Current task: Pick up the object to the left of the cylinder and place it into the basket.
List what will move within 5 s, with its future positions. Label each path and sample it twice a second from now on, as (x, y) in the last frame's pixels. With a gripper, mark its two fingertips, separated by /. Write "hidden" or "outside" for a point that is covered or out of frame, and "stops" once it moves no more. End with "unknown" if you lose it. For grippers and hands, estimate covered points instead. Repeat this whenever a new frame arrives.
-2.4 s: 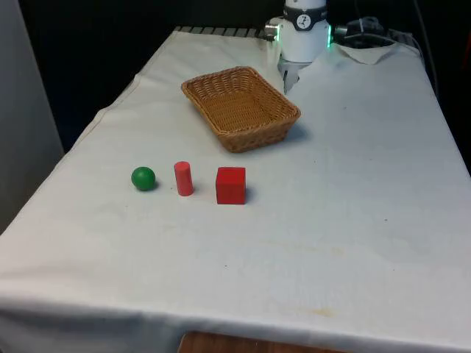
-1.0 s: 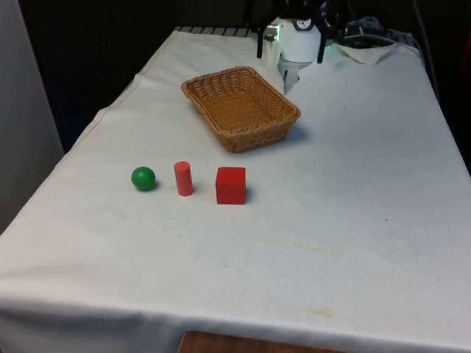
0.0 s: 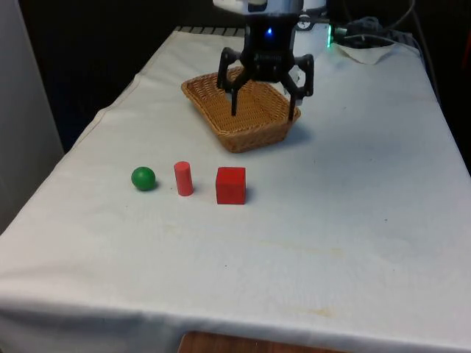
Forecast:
red cube: (231, 185) (231, 185) (231, 185) (231, 185) (229, 185) (228, 184) (227, 176) (226, 161) (224, 144) (221, 127) (219, 113)
black two-finger gripper: (233, 115)/(291, 120) (231, 140)/(287, 143) (223, 162)/(278, 163) (214, 175)/(264, 176) (213, 188)/(253, 188) (212, 196)/(244, 197) (210, 188)/(243, 190) (210, 174)/(243, 175) (207, 158)/(241, 158) (204, 140)/(239, 141) (202, 127)/(237, 127)

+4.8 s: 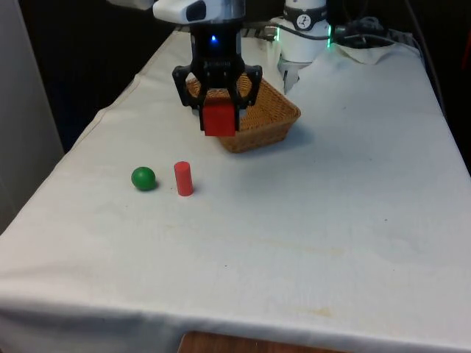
red cube: (219, 117) (217, 108) (215, 99) (214, 93) (213, 92) (213, 89) (212, 90) (212, 91) (219, 93) (228, 97) (230, 102)
black two-finger gripper: (202, 130)/(238, 130) (201, 121)/(235, 121) (200, 112)/(233, 112) (198, 106)/(231, 106) (198, 103)/(230, 103) (198, 101)/(229, 101) (198, 101)/(228, 101) (199, 102)/(227, 102) (206, 103)/(233, 103) (215, 104)/(242, 104) (213, 103)/(248, 103)

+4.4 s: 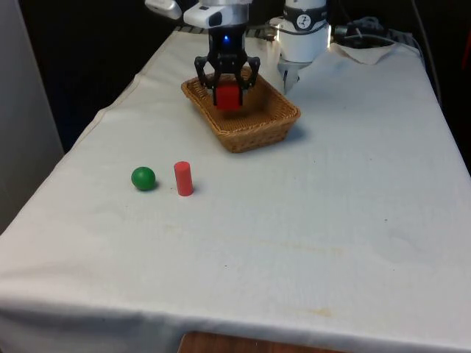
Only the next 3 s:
red cube: (227, 96) (229, 101) (231, 106) stops
black two-finger gripper: (215, 104)/(241, 104) (213, 103)/(247, 103) (211, 101)/(252, 102) (210, 101)/(252, 102) (208, 101)/(252, 102) (205, 99)/(250, 99) (201, 97)/(248, 97)

